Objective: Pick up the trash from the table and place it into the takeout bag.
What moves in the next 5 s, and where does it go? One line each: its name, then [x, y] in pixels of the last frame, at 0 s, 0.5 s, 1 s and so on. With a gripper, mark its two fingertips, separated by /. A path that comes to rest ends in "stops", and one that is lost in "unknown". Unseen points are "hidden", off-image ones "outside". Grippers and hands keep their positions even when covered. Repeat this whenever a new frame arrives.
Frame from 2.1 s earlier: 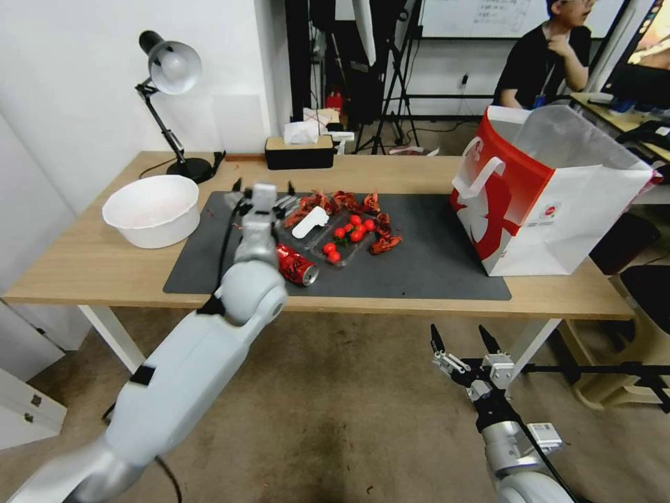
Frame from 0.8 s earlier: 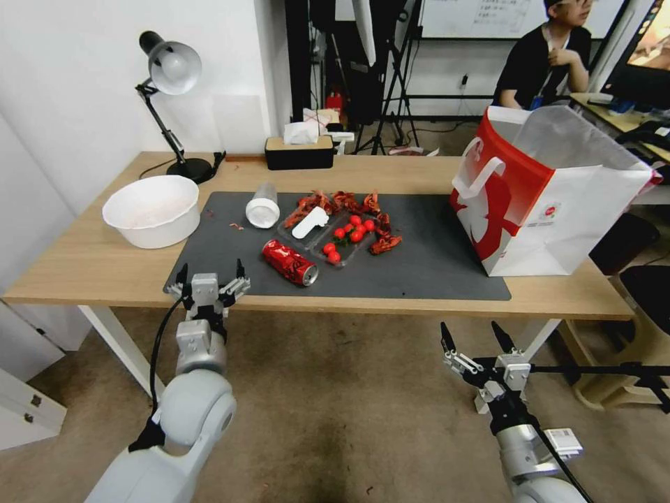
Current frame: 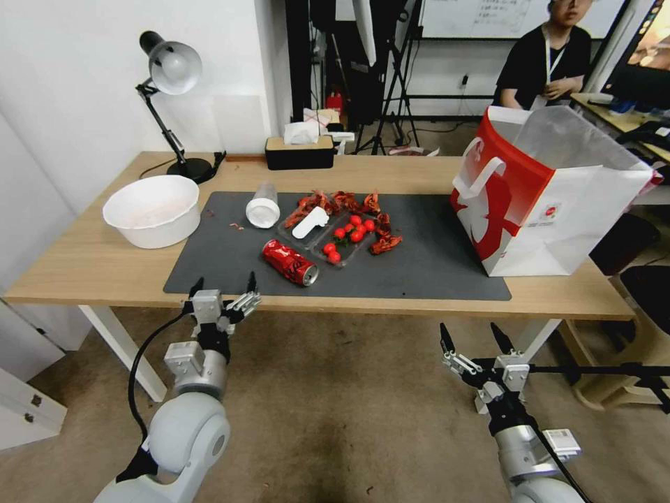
red soda can: [290, 263] [290, 263] [290, 263] [290, 263] [285, 260] [278, 255] [267, 241] [256, 226] [265, 186] [323, 122] [421, 82]
robot's left gripper: [206, 277]/[255, 272] [253, 254]/[295, 244] [262, 262]/[303, 251] [270, 268]/[310, 257] [276, 268]/[316, 257] [278, 273]/[310, 264] [270, 269]/[289, 263] [266, 269]/[285, 263] [248, 236]/[269, 232] [321, 161]/[342, 161] [404, 111]/[427, 112]

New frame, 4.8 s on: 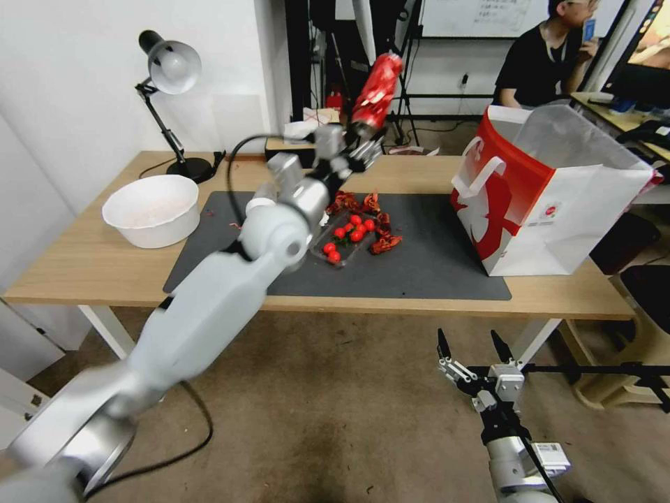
red soda can: [377, 95] [487, 61] [508, 81] [530, 101] [552, 121] hidden hidden hidden hidden hidden hidden
robot's left gripper: [365, 126]/[387, 127] [461, 92]/[486, 98] [504, 86]/[518, 110] [523, 85]/[517, 115] [521, 98]/[511, 132] [474, 78]/[479, 133] [357, 121]/[397, 147] [289, 164]/[333, 177] [219, 196]/[268, 198] [215, 233]/[263, 234] [209, 267]/[258, 266]

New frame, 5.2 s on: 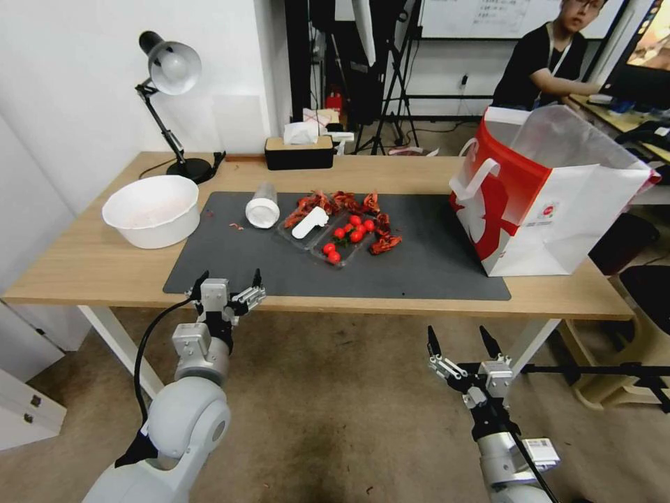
clear plastic cup with white lid: [264, 205] [264, 205] [264, 205] [264, 205] [264, 205] [267, 205] [262, 202] [299, 132] [429, 102] [519, 115] [535, 96]
robot's left gripper: [210, 272]/[259, 270] [214, 261]/[261, 258] [228, 230]/[272, 227] [247, 190]/[287, 188] [249, 196]/[286, 194] [252, 212]/[288, 207] [250, 213]/[277, 208] [289, 147]/[317, 147] [410, 113]/[435, 133] [486, 114]/[502, 148] [505, 85]/[511, 127]
robot's right gripper: [482, 326]/[432, 326] [484, 323]/[433, 323] [486, 326]/[435, 326] [493, 330]/[441, 328] [497, 333]/[445, 330] [497, 333]/[446, 330] [497, 334]/[446, 331] [496, 334]/[445, 331] [499, 335]/[447, 331] stops

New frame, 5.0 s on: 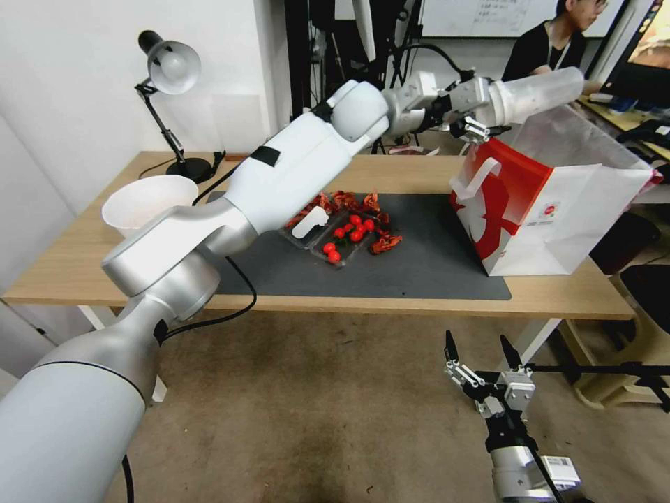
clear plastic cup with white lid: [535, 96] [551, 113] [548, 151] hidden hidden hidden hidden hidden hidden hidden hidden
robot's left gripper: [505, 85]/[511, 127] [526, 93]/[523, 137] [521, 82]/[520, 142] [444, 94]/[474, 134] [320, 112]/[365, 123] [259, 143]/[304, 148] [241, 168]/[287, 171] [211, 194]/[259, 195] [190, 245]/[239, 243] [182, 304]/[232, 301] [182, 311]/[233, 309]
robot's right gripper: [503, 335]/[450, 330] [506, 335]/[453, 330] [505, 336]/[453, 330] [502, 335]/[450, 330] [501, 335]/[449, 331] [497, 335]/[446, 331] [496, 335]/[445, 331] [496, 335]/[445, 331] [492, 330]/[441, 328] [493, 317]/[441, 317] [494, 312]/[442, 312]

